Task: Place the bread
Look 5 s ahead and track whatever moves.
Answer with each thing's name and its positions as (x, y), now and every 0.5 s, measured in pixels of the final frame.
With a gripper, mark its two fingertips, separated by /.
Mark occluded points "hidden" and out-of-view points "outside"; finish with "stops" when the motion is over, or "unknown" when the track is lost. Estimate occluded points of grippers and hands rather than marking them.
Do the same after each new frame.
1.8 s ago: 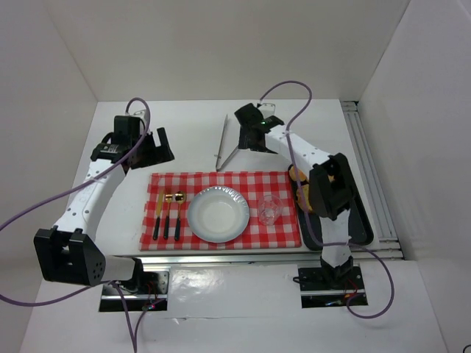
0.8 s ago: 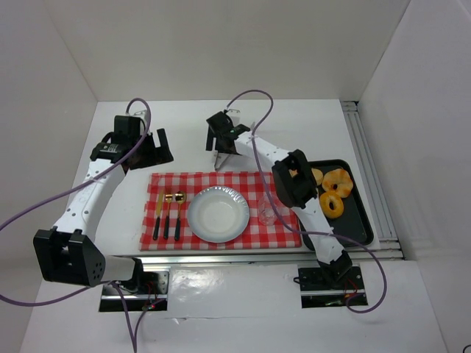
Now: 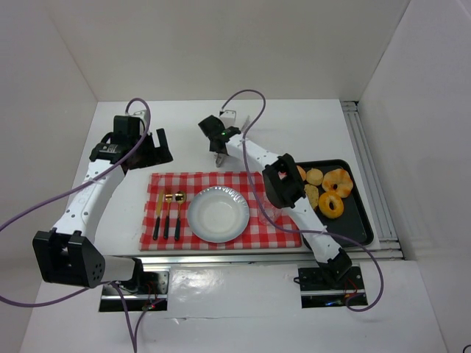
metal tongs: (230, 140) (250, 131) (307, 134) (332, 174) (337, 175) (336, 174) (335, 178) (333, 162) (274, 169) (231, 186) (221, 209)
round twisted bread roll: (337, 183) (337, 183) (337, 183) (337, 183) (337, 183) (337, 183) (338, 183) (332, 165) (264, 164) (213, 179) (203, 206)
robot's left gripper: (147, 163)/(171, 158) (147, 162)/(171, 157) (147, 161)/(171, 156) (157, 156)/(180, 153) (171, 155)/(195, 154) (171, 155)/(195, 155) (171, 155)/(194, 155) (168, 154)/(192, 154) (159, 150)/(184, 147) (136, 152)/(161, 143) (136, 155)/(160, 145)
robot's right gripper: (219, 148)/(231, 149) (231, 133)/(237, 133) (302, 138)/(309, 141) (321, 180)/(328, 184) (329, 180)/(337, 186) (325, 178)/(334, 184) (328, 184)/(333, 187) (338, 159)/(343, 162) (292, 146)/(297, 147) (228, 192)/(233, 190) (224, 215)/(231, 211)

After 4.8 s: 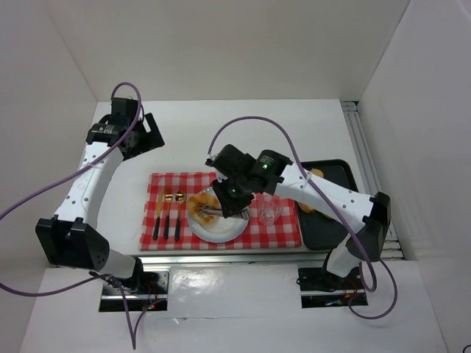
metal tongs: (222, 211) (219, 206) (231, 190) (229, 209) (230, 217) (245, 206) (297, 192) (312, 188) (311, 192) stops
round twisted bread roll: (203, 207) (202, 205) (209, 188) (204, 201) (201, 210) stops
robot's right gripper: (225, 215)/(230, 212) (224, 211)/(234, 205) (237, 198)/(241, 196) (237, 216)/(240, 214) (238, 230)/(241, 228) (245, 202)/(249, 200) (307, 183)/(311, 185) (307, 193)/(313, 196) (305, 196)/(312, 200) (306, 199)/(315, 203) (309, 200)/(315, 202)

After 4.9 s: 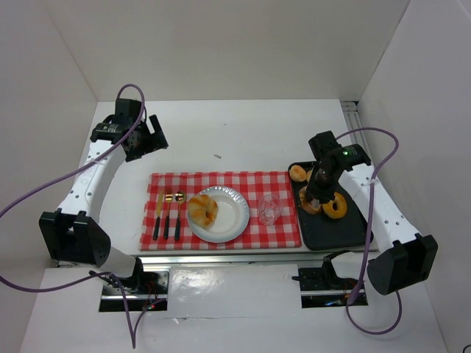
metal tongs: (313, 194) (316, 185) (317, 178) (303, 175) (261, 178) (244, 201) (240, 208) (246, 186) (252, 150) (253, 144) (249, 153)
bread slice: (310, 200) (316, 187) (315, 175) (298, 167) (248, 166) (229, 195) (223, 209) stops
robot's left gripper: (141, 156)/(164, 146) (141, 156)/(164, 146) (141, 156)/(165, 146) (142, 156)/(166, 146) (142, 155)/(166, 146) (142, 155)/(166, 146) (142, 155)/(166, 146) (142, 155)/(166, 145) (144, 155)/(168, 145) (149, 154)/(172, 145) (154, 148)/(178, 142)
robot's right gripper: (309, 201)/(314, 203) (312, 191)/(317, 193) (313, 184)/(318, 186) (310, 176)/(315, 178) (268, 176)/(273, 176) (245, 206)/(250, 205) (244, 215)/(252, 212) (247, 202)/(256, 199) (247, 155)/(256, 156) (247, 143)/(256, 145) (240, 151)/(262, 154)

